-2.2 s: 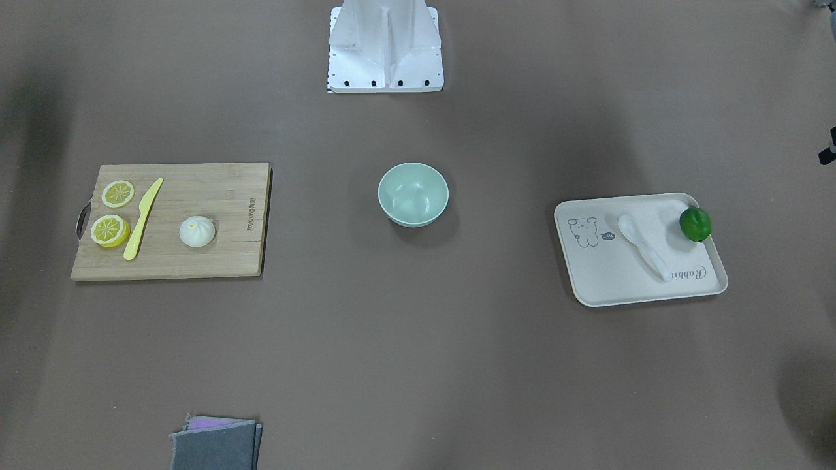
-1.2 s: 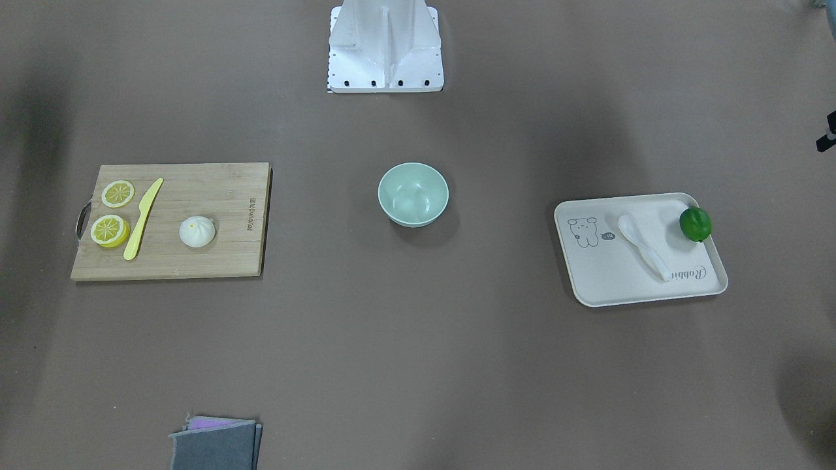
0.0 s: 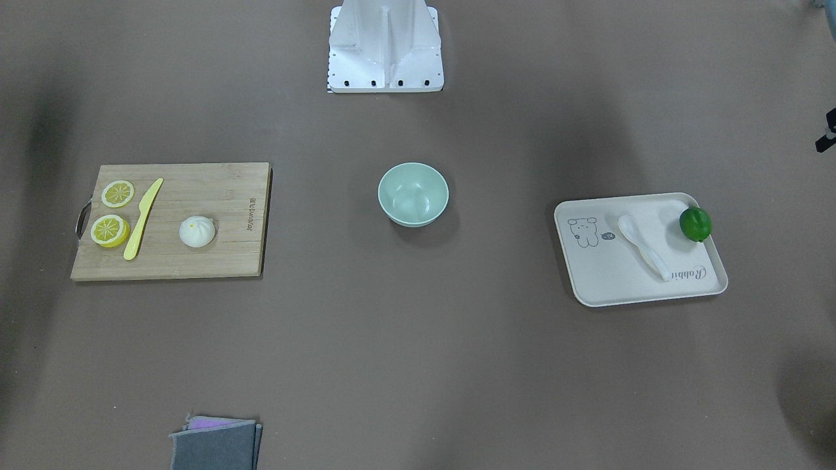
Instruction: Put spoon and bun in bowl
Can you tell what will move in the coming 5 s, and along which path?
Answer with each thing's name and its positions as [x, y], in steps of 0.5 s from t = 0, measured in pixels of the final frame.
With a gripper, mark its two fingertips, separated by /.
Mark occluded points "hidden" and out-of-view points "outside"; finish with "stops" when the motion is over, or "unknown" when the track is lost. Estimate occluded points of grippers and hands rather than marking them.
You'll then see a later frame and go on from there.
white bun: [197, 231] [197, 231] [197, 231] [197, 231] [197, 231] [197, 231] [196, 230] [193, 232] [197, 231] [203, 230] [229, 223]
white spoon: [643, 245] [643, 245] [643, 245] [643, 245] [643, 245] [644, 246] [650, 248] [658, 250] [657, 250] [655, 249] [566, 233]
robot's left gripper: outside/[820, 149] outside/[818, 155] [814, 196]/[763, 182] [726, 227]/[676, 220] [674, 246]/[626, 242] [666, 248]/[618, 243] [666, 250]/[622, 248] [675, 257]/[637, 256] [672, 256]/[644, 255] [645, 258]/[639, 258] [576, 261]/[573, 261]
robot's right gripper: outside outside [68, 183]/[15, 202] [153, 198]/[102, 212] [196, 211]/[152, 222] [212, 226]/[178, 235] [203, 226]/[192, 229] [193, 228]/[185, 231] [199, 227]/[194, 228] [208, 225]/[202, 227] [236, 219]/[231, 221]

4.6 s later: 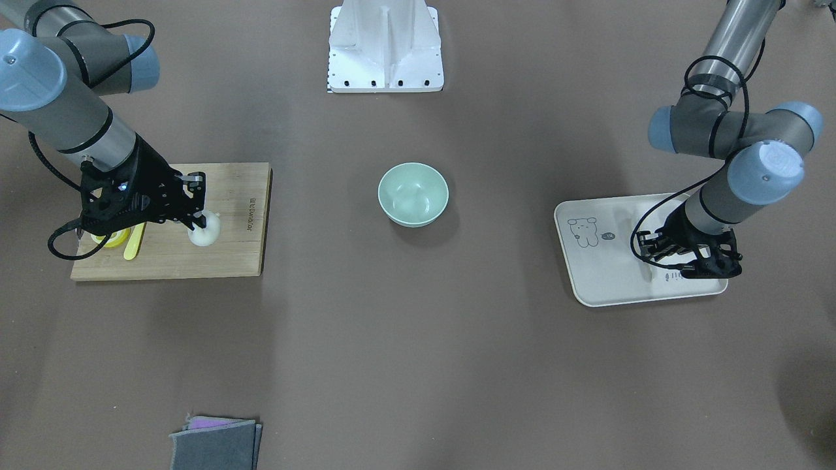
white bun: [204, 230] [232, 223] [259, 216] [305, 208] [354, 201] [402, 193] stops
white spoon: [654, 249] [556, 232] [458, 214] [431, 211] [422, 211] [414, 211] stops
robot's left gripper: [640, 259]/[636, 259] [564, 260]/[561, 259] [436, 223]/[433, 222] [433, 216]/[414, 213] [566, 239]/[521, 224] [608, 244]/[563, 227] [625, 240]/[578, 224] [742, 226]/[695, 210] [828, 204]/[778, 191] outside/[809, 171] outside/[830, 160]
robot's right gripper: [210, 225]/[205, 227] [239, 218]/[234, 220] [268, 210]/[263, 212] [311, 197]/[306, 198] [371, 178]/[366, 179] [409, 173]/[392, 176] [375, 181]/[334, 186] [213, 200]/[161, 214] [22, 213]/outside outside outside

